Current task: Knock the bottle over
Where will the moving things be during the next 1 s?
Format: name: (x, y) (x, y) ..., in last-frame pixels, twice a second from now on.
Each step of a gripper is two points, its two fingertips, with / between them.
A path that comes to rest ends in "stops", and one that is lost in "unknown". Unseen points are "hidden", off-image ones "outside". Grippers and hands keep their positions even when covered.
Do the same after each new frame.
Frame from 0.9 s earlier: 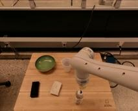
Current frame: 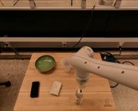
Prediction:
robot's right gripper: (81, 89)/(81, 87) (81, 90)/(81, 89) (81, 94)/(81, 92)

